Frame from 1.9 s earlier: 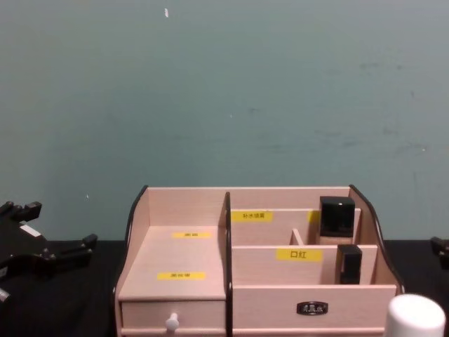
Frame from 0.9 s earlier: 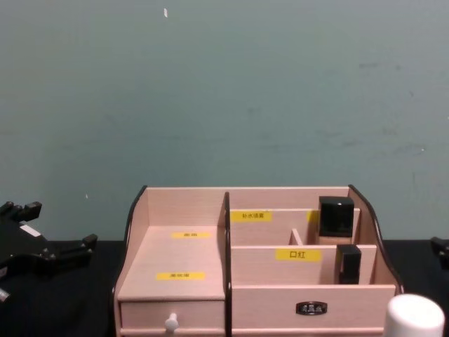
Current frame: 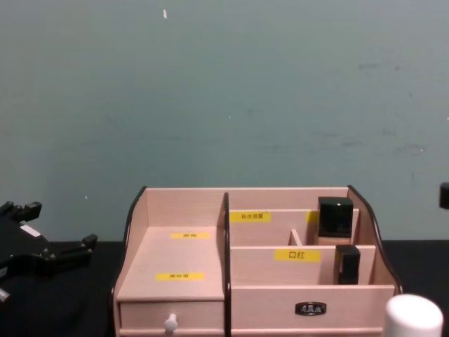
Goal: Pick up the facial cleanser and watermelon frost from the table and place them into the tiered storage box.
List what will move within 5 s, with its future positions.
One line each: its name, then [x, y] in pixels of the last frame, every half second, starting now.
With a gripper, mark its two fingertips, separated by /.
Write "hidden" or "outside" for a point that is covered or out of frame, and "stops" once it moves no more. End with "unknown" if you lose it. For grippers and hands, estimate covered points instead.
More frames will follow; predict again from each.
white spray bottle: [414, 319] [414, 319] [414, 319] [414, 319] [414, 319] [414, 319] [414, 319] [414, 319] [403, 302] [378, 253] [336, 187]
robot's right gripper: [446, 191]/outside [397, 228]/[445, 181] [395, 286]/[440, 233] outside/[438, 287] outside/[425, 322] outside outside outside outside [344, 252]/[372, 226] [308, 162]/[340, 147]

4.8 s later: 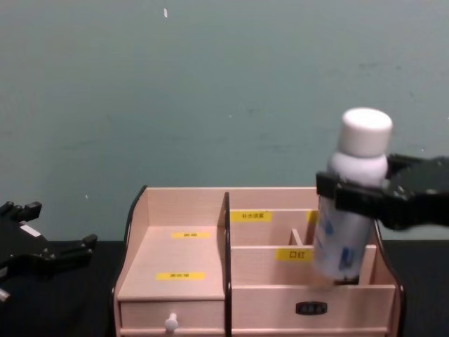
white spray bottle: [351, 195] [312, 174] [285, 167] [276, 178] [272, 186] [275, 195] [277, 212] [277, 216] stops
robot's right gripper: [325, 183]/[356, 165] [282, 148]/[313, 135] [260, 154]/[289, 141] [253, 165]/[282, 152] [248, 169]/[276, 156] [253, 183]/[280, 171] [246, 185]/[287, 167] [258, 149]/[305, 127] [267, 121]/[315, 100] [241, 292]/[285, 244] outside

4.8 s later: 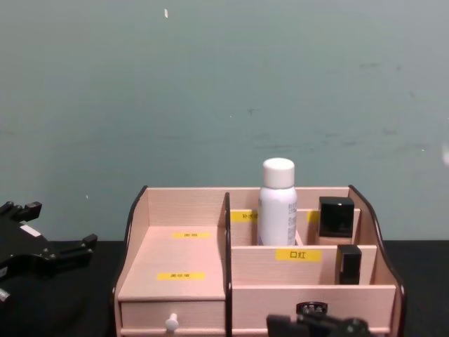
frosted cream jar with blue lid: hidden hidden hidden hidden hidden hidden hidden hidden [201, 296] [181, 228] [175, 218]
robot's right gripper: outside/[271, 323] outside outside outside outside outside outside outside [174, 308]/[210, 277] [148, 190]/[186, 174] [142, 196]/[180, 180]

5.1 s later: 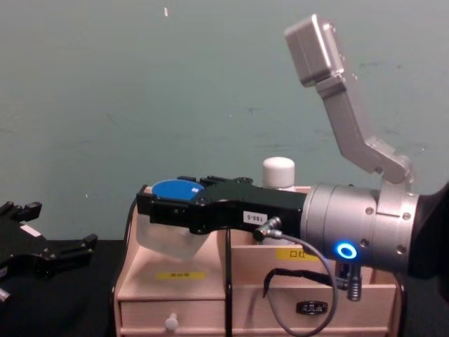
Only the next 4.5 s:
frosted cream jar with blue lid: [175, 220] [176, 235] [177, 249] [177, 257] stops
robot's right gripper: [143, 200]/[180, 184] [146, 227]/[182, 208] [144, 231]/[181, 211] [143, 230]/[191, 206] [134, 212]/[184, 187] [128, 183]/[183, 159] [204, 166]/[261, 143] [330, 163]/[391, 146] [418, 204]/outside [421, 214]/outside

